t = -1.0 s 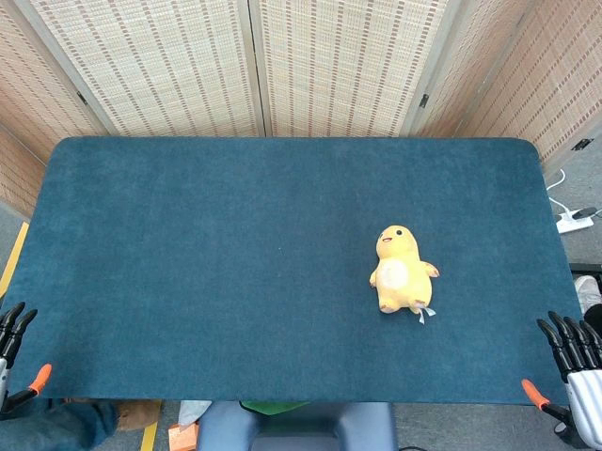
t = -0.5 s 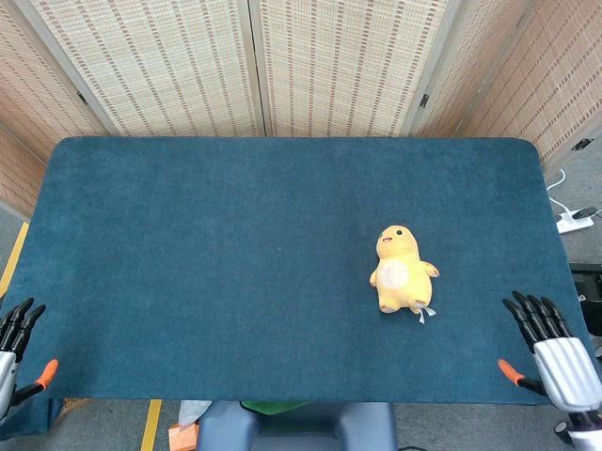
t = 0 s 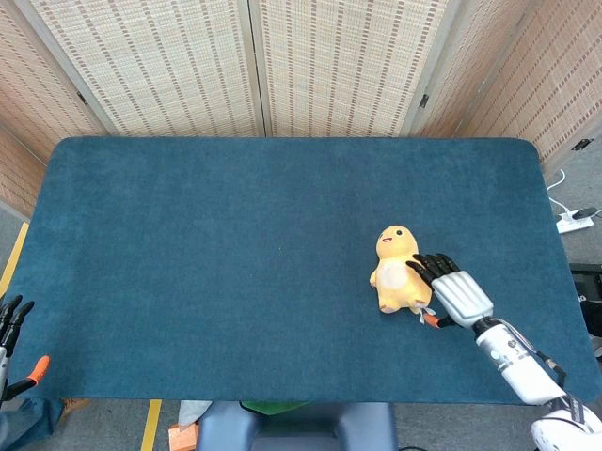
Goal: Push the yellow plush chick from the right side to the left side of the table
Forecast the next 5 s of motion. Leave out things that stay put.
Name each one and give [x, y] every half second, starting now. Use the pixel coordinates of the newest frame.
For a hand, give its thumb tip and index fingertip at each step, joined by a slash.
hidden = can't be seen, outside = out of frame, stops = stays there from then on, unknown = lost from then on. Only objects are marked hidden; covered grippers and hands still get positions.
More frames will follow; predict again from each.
yellow plush chick: [400, 272] [398, 272] [343, 286] [295, 319] [290, 331] [297, 326] stops
left robot hand: [46, 358]/[33, 303] [45, 359]/[31, 303] [44, 357]/[30, 302] [40, 354]/[24, 299] [39, 354]/[21, 299] [39, 354]/[21, 299] [63, 357]/[50, 301] [179, 352]/[200, 298] [264, 372]/[305, 330] [287, 364]/[328, 328] [289, 362]/[328, 330]
right robot hand: [425, 316]/[407, 263] [406, 304]/[390, 269] [356, 318]/[333, 288] [311, 348]/[283, 323] [305, 356]/[276, 333] [319, 356]/[279, 318] [370, 358]/[337, 309] [483, 375]/[478, 313] [535, 388]/[547, 322] [552, 392]/[570, 326] [551, 395]/[568, 328]

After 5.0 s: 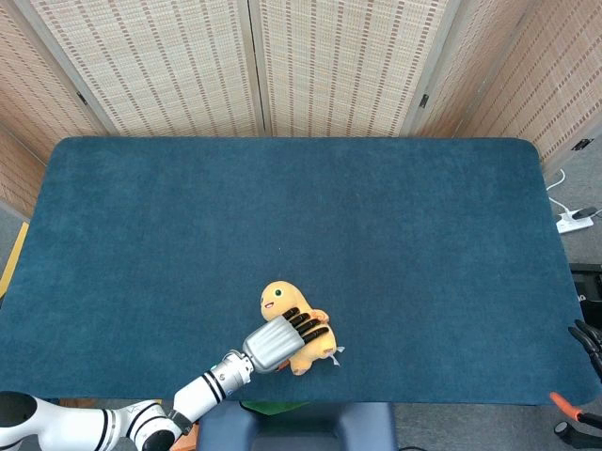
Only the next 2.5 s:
yellow plush chick: [298, 327] [264, 325] [202, 328] [179, 336] stops
left robot hand: [289, 362]/[328, 330] [263, 354]/[293, 325] [203, 353]/[229, 323] [179, 361]/[204, 326] [157, 368]/[181, 317] [93, 368]/[97, 308]
right robot hand: [551, 395]/[568, 328] [541, 400]/[554, 333] [516, 403]/[521, 337] [504, 401]/[506, 338] [504, 399]/[505, 339] [505, 395]/[505, 335]

